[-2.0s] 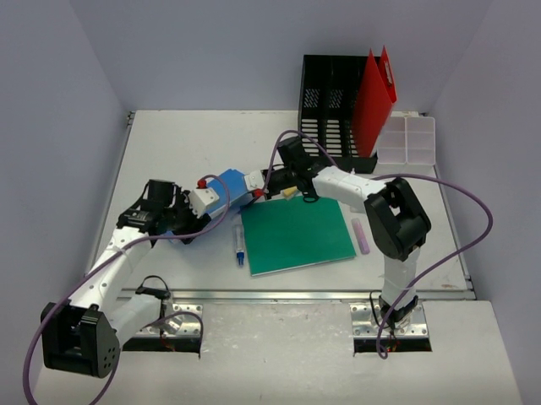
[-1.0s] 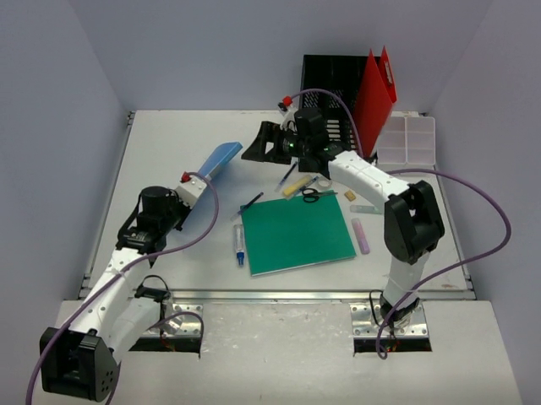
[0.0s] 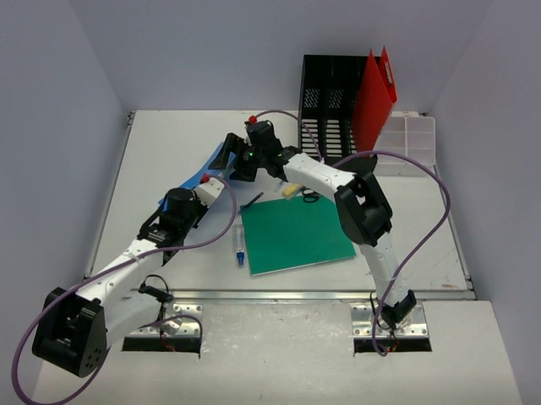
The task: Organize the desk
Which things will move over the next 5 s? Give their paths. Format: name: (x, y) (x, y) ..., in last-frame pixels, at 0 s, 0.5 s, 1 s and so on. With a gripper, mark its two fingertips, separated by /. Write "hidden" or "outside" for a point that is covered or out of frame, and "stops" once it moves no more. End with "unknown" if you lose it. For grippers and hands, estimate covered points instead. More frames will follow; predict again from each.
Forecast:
blue folder: (200, 178) (199, 149) (198, 121) (256, 94) (326, 67) (364, 54) (361, 64) (355, 70) (349, 82) (345, 97) (343, 102)
robot's left gripper: (196, 203)/(196, 203) (200, 208)/(200, 208) (182, 190)/(211, 205) (161, 158)/(195, 163) (170, 160)/(202, 166) (172, 164)/(204, 170) (174, 167)/(205, 173) (177, 169)/(208, 175) (179, 170)/(209, 176) (181, 173)/(210, 179) (197, 195)/(221, 207)
robot's right gripper: (211, 167)/(229, 175) (213, 166)/(214, 166) (216, 151)/(217, 151) (271, 103)/(272, 102) (343, 77)/(345, 76) (376, 62)/(378, 61) (370, 69)/(372, 68) (362, 75)/(364, 75) (352, 84)/(354, 84) (347, 111)/(349, 111) (333, 118)/(354, 113)

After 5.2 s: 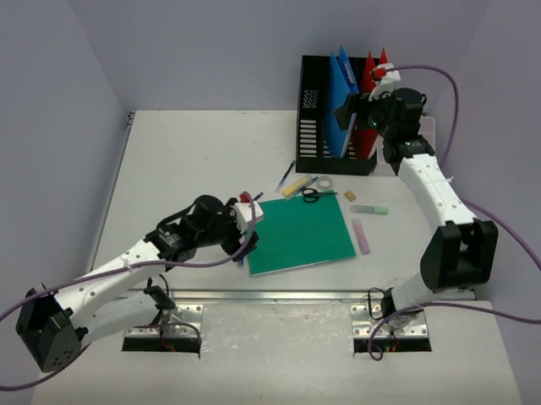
green folder: (298, 235) (298, 235) (298, 235) (300, 231) (302, 227) (303, 223) (303, 224) (303, 224) (310, 232) (314, 230) (314, 205)
clear glue bottle with blue cap: (239, 245) (239, 245) (239, 245) (239, 245) (239, 245) (239, 245) (239, 245) (239, 245) (232, 246) (221, 248) (212, 249)
robot's left gripper: (243, 223)/(254, 243) (271, 269)/(271, 285) (283, 266)/(284, 275) (286, 264)/(286, 264) (290, 258)/(290, 259) (298, 248)/(298, 249) (302, 249)/(302, 250) (307, 255)/(307, 256) (317, 262)/(317, 263) (291, 203)/(305, 229) (246, 174)/(264, 190)
robot's right gripper: (335, 110)/(360, 104) (351, 154)/(378, 149) (356, 163)/(380, 162) (355, 171)/(378, 172) (345, 211)/(365, 221) (337, 238)/(354, 255) (330, 241)/(342, 262) (332, 233)/(339, 249) (335, 241)/(336, 242) (339, 232)/(340, 232) (339, 207)/(340, 207)

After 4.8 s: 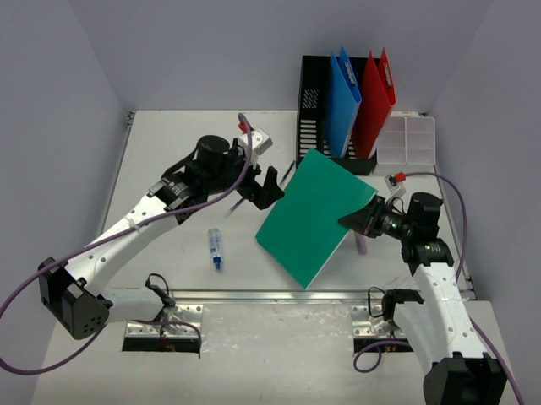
green folder: (314, 216) (313, 182) (311, 176) (303, 191) (291, 216) (290, 219) (290, 220) (296, 166) (328, 81) (333, 67) (333, 65)
clear glue bottle with blue cap: (216, 249) (205, 250) (199, 252) (194, 253) stops
robot's left gripper: (262, 170)/(282, 192) (249, 190)/(264, 206) (253, 177)/(268, 195) (255, 176)/(265, 194) (254, 203)/(261, 223) (254, 207)/(259, 227) (254, 206)/(259, 226) (207, 154)/(230, 166) (190, 159)/(217, 161) stops
robot's right gripper: (339, 220)/(340, 220) (340, 197)/(340, 196) (339, 191)/(339, 189) (337, 196)/(337, 194) (316, 223)/(316, 221) (313, 232)/(316, 211) (311, 224)/(311, 221) (316, 192)/(317, 190) (338, 104)/(341, 102) (349, 69)/(352, 69) (340, 73)/(343, 73)

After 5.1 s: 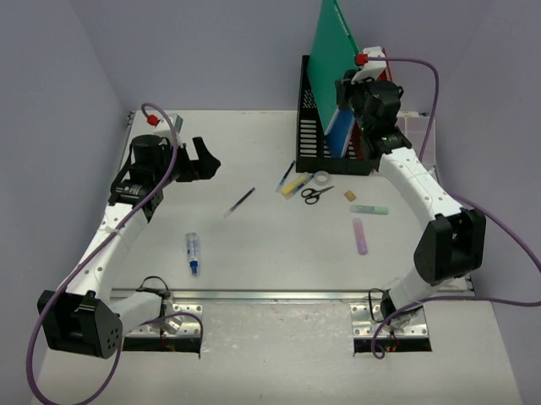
green folder: (333, 65) (326, 79) (318, 94) (314, 102) stops
clear glue bottle with blue cap: (192, 253) (192, 253) (192, 253) (192, 253) (192, 253) (192, 253) (190, 256) (189, 257) (206, 244) (232, 233) (242, 232)
robot's left gripper: (191, 162)/(218, 163) (192, 163)/(219, 163) (194, 167)/(220, 168) (193, 170)/(219, 170) (187, 190)/(212, 195) (176, 217)/(196, 229) (178, 236)/(193, 248) (192, 245)/(197, 249) (215, 212)/(220, 214) (235, 208)/(238, 205) (239, 219)/(242, 215)
robot's right gripper: (337, 79)/(340, 79) (328, 101)/(330, 100) (317, 110)/(319, 109) (304, 118)/(326, 113) (320, 124)/(346, 107) (327, 196)/(346, 175) (328, 198)/(347, 177) (328, 199)/(346, 178) (320, 196)/(332, 172) (273, 236)/(266, 217) (257, 242)/(248, 230)

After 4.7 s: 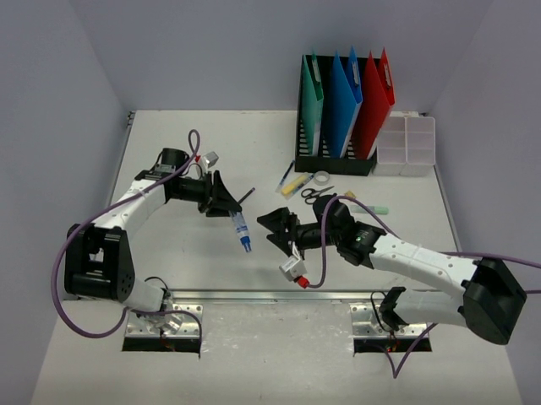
clear glue bottle with blue cap: (240, 230) (243, 233) (243, 234) (307, 202) (363, 171) hidden hidden hidden hidden hidden hidden
robot's left gripper: (237, 213)/(240, 210) (241, 218)/(243, 214) (243, 219)/(246, 215) (226, 194)/(243, 191) (217, 175)/(238, 174) (212, 171)/(235, 170) (211, 170)/(234, 169) (210, 174)/(234, 174) (209, 180)/(233, 181) (231, 184)/(246, 190) (244, 195)/(245, 196)
robot's right gripper: (265, 238)/(257, 223) (252, 246)/(243, 235) (243, 244)/(239, 241) (273, 210)/(274, 201) (379, 150)/(388, 149) (402, 115)/(411, 116) (391, 100)/(399, 101) (389, 97)/(396, 98) (393, 106)/(400, 107) (387, 108)/(407, 111) (382, 108)/(406, 102)

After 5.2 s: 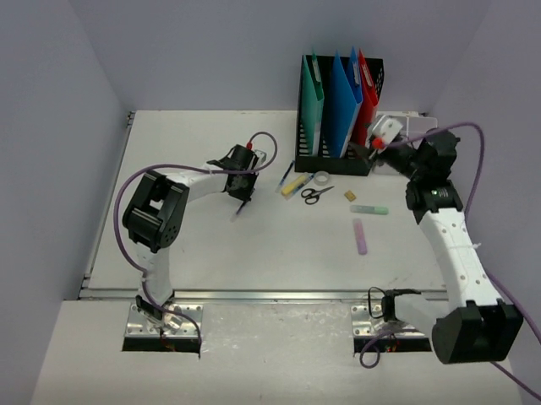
black pen: (243, 204) (264, 203) (264, 218) (264, 214) hidden hidden hidden hidden hidden hidden (424, 134)
blue pen: (286, 175) (286, 175) (286, 175) (286, 175) (286, 175) (286, 175) (286, 175) (286, 175) (285, 175) (283, 175) (259, 179)
robot's left gripper: (248, 199)/(248, 199) (268, 196)/(268, 196) (266, 211)/(266, 211) (247, 202)/(266, 196) (236, 190)/(257, 184) (234, 177)/(256, 173) (237, 173)/(257, 171) (248, 173)/(269, 174) (272, 169)/(285, 172) (279, 173)/(280, 173) (258, 185)/(258, 185)
robot's right gripper: (348, 141)/(359, 126) (286, 230)/(277, 215) (258, 230)/(248, 219) (264, 202)/(263, 201) (385, 156)/(387, 156) (417, 123)/(419, 123) (418, 107)/(420, 107) (421, 115)/(423, 115) (410, 112)/(430, 117) (389, 141)/(407, 144) (321, 197)/(330, 180)

